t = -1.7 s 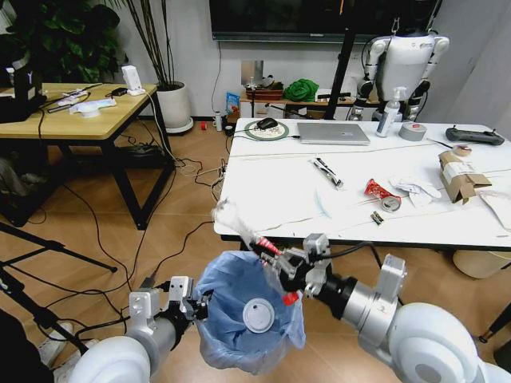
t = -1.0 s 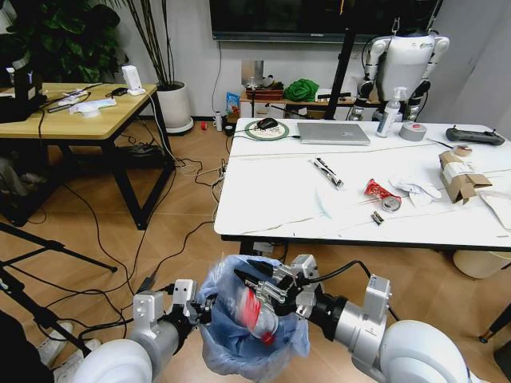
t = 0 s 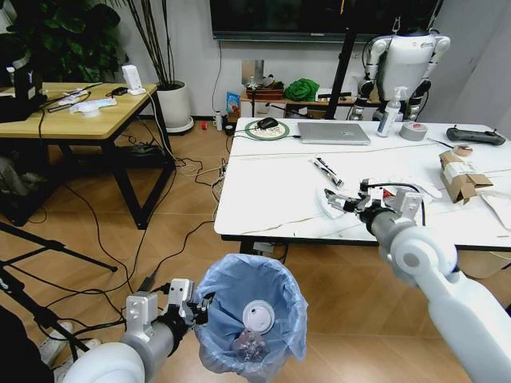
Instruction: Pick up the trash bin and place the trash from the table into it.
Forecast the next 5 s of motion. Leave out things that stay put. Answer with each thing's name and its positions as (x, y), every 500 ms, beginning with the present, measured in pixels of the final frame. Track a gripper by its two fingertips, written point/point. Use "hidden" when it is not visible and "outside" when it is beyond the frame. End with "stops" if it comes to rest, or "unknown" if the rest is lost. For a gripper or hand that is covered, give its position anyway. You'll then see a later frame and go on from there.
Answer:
clear plastic bottle with red label: (250, 346) (249, 346) (249, 345) (248, 343) (249, 341) (250, 341) (252, 341) (251, 342) (249, 342) (247, 338) (246, 336)
pale face mask: (327, 203) (327, 203) (327, 203) (324, 197) (300, 196) (236, 246) (241, 288) (260, 309) (258, 307) (256, 304) (254, 302)
robot's right gripper: (356, 193)/(328, 190) (344, 198)/(318, 194) (336, 199)/(322, 198) (328, 202)/(327, 202) (296, 185)/(296, 185) (240, 246)/(240, 246) (243, 280)/(237, 290) (274, 220)/(252, 232) (334, 155)/(309, 151) (342, 165)/(317, 163) (339, 173)/(321, 172)

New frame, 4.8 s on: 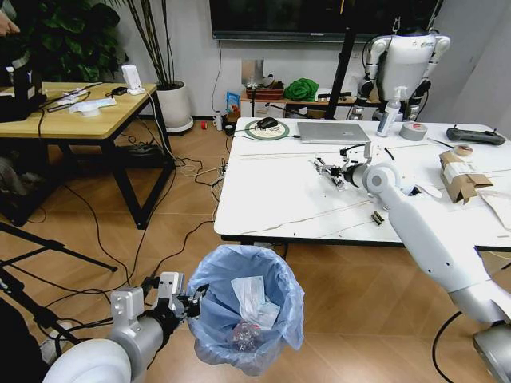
pale face mask: (255, 302) (254, 302) (253, 302) (252, 299) (248, 301) stops
black and white wrapper: (327, 172) (329, 171) (331, 170) (283, 148) (259, 217) (236, 286) (221, 330) stops
crushed red can: hidden hidden hidden hidden hidden hidden (382, 195) (380, 195) (372, 195) (342, 195) (324, 195)
small battery: (378, 216) (378, 216) (378, 216) hidden hidden hidden (378, 216) (376, 217) (367, 217) (336, 217) (316, 216)
small battery: (375, 219) (375, 219) (375, 219) hidden hidden hidden (375, 219) (373, 219) (363, 219) (332, 219) (313, 219)
cardboard box with white label: (461, 176) (461, 176) (461, 176) (461, 176) (461, 176) (461, 176) (461, 176) (460, 177) (452, 177) (423, 176) (407, 176)
robot's right gripper: (341, 170)/(319, 168) (339, 178)/(326, 178) (336, 178)/(336, 178) (293, 161)/(292, 161) (237, 217)/(237, 217) (240, 252)/(232, 262) (279, 212)/(254, 229) (369, 208)/(332, 213) (371, 214)/(335, 215) (371, 217)/(335, 217) (369, 210)/(338, 209)

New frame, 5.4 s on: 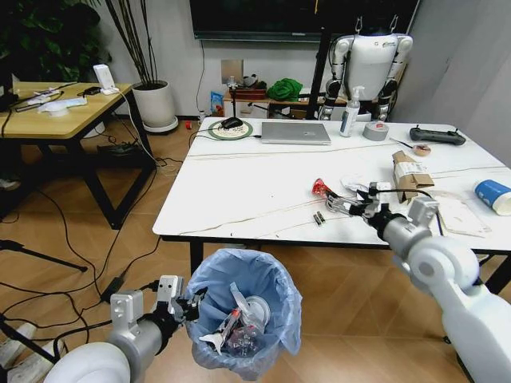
trash bin with blue liner: (244, 313) (240, 312) (238, 311) (237, 310) (237, 309) (235, 306) (235, 305) (237, 307) (239, 309) (241, 310) (243, 311)
clear plastic bottle with red label: (244, 340) (240, 339) (239, 337) (238, 336) (237, 335) (237, 333) (237, 331) (239, 333) (241, 336) (243, 337) (244, 338)
white cup lid: (255, 312) (251, 311) (249, 309) (249, 308) (248, 307) (247, 305) (247, 303) (248, 306) (251, 308) stops
pale face mask: (244, 306) (241, 304) (239, 303) (238, 302) (237, 301) (236, 298) (236, 293) (238, 293) (240, 295) stops
crushed red can: (327, 194) (327, 194) (327, 194) (316, 191) (303, 187) (259, 219) (236, 275) (246, 305) (253, 311) stops
robot's left gripper: (204, 290)/(205, 290) (200, 289)/(201, 289) (199, 288)/(200, 288) (198, 287)/(199, 287) (197, 287)/(198, 287) (195, 283)/(196, 283) (197, 283)/(198, 283) (198, 285)/(199, 285) (199, 287)/(200, 287) (202, 287)/(203, 287) (203, 288)/(204, 288)
robot's right gripper: (355, 192)/(329, 192) (348, 200)/(325, 201) (344, 200)/(328, 201) (335, 201)/(332, 202) (328, 189)/(327, 190) (262, 242)/(261, 243) (247, 277)/(242, 286) (292, 212)/(270, 224) (349, 193)/(321, 195) (354, 206)/(326, 210) (353, 208)/(325, 214)

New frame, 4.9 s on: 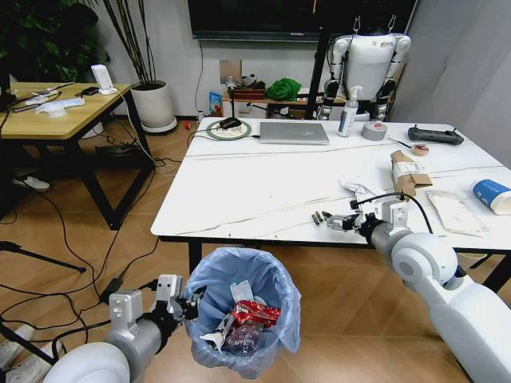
small battery: (319, 217) (320, 217) (321, 217) (321, 217) (321, 217) (322, 215) (324, 213) (320, 209) (289, 207) (242, 241) hidden
robot's right gripper: (354, 208)/(326, 213) (352, 213)/(324, 218) (352, 209)/(324, 215) (350, 211)/(323, 216) (348, 213)/(321, 218) (341, 212)/(321, 216) (330, 216)/(325, 217) (326, 216)/(326, 216) (290, 206)/(290, 206) (248, 257)/(247, 258) (281, 231)/(266, 244)

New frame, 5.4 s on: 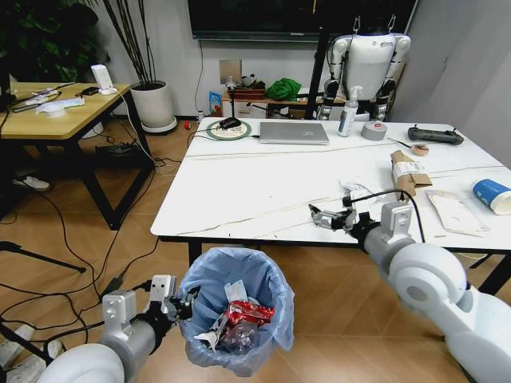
small battery: (315, 219) (315, 219) (315, 219) (316, 219) (289, 203) (232, 236) (221, 304) hidden hidden hidden hidden
cardboard box with white label: (409, 176) (409, 176) (409, 176) (409, 176) (409, 176) (409, 176) (409, 176) (408, 176) (397, 176) (358, 175) (331, 175)
robot's right gripper: (338, 193)/(308, 201) (339, 215)/(312, 216) (328, 222)/(309, 223) (319, 223)/(317, 223) (293, 208)/(293, 208) (239, 244)/(239, 244) (237, 255)/(228, 267) (306, 197)/(278, 210) (350, 210)/(315, 215) (363, 205)/(328, 208) (353, 191)/(324, 183)

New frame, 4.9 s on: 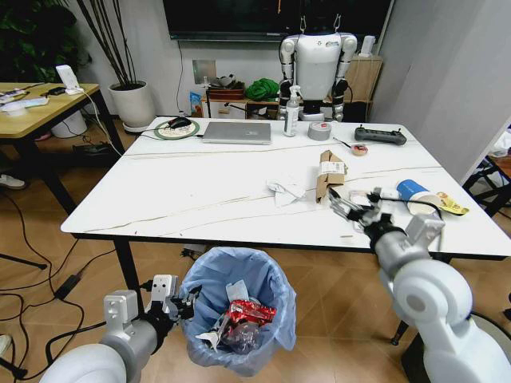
trash bin with blue liner: (237, 310) (233, 310) (230, 310) (230, 310) (229, 306) (229, 303) (227, 300) (226, 301) (225, 302) (229, 306) (234, 311)
clear plastic bottle with red label: (242, 337) (238, 337) (234, 337) (234, 337) (233, 334) (233, 330) (231, 327) (230, 327) (230, 327) (232, 330) (236, 336)
pale face mask: (239, 296) (235, 296) (231, 296) (231, 295) (230, 293) (232, 290) (229, 287) (227, 288) hidden hidden hidden
black and white wrapper: (216, 332) (212, 332) (208, 332) (207, 331) (205, 328) (206, 325) (204, 322) (204, 324) (204, 327) (206, 331) (209, 338)
crushed red can: (252, 313) (248, 313) (244, 313) (244, 311) (242, 309) (244, 305) (241, 303) (239, 304) (238, 306) hidden hidden
cardboard box with white label: (331, 175) (333, 175) (335, 175) (336, 175) (336, 175) (338, 160) (266, 192) (232, 233) (231, 269) (236, 289) (242, 303)
robot's left gripper: (198, 288)/(199, 288) (194, 291)/(195, 291) (189, 289)/(190, 289) (191, 286)/(192, 286) (190, 284)/(191, 284) (190, 280)/(191, 280) (189, 278)/(190, 278) (187, 282)/(187, 282) (184, 287)/(185, 287) (186, 286)/(187, 286) (193, 290)/(194, 290)
robot's right gripper: (362, 195)/(331, 189) (348, 193)/(323, 181) (355, 195)/(334, 179) (351, 190)/(337, 178) (343, 182)/(339, 178) (346, 161)/(346, 161) (293, 184)/(293, 184) (263, 247)/(263, 247) (271, 281)/(271, 281) (275, 287)/(272, 303) (322, 191)/(297, 202)

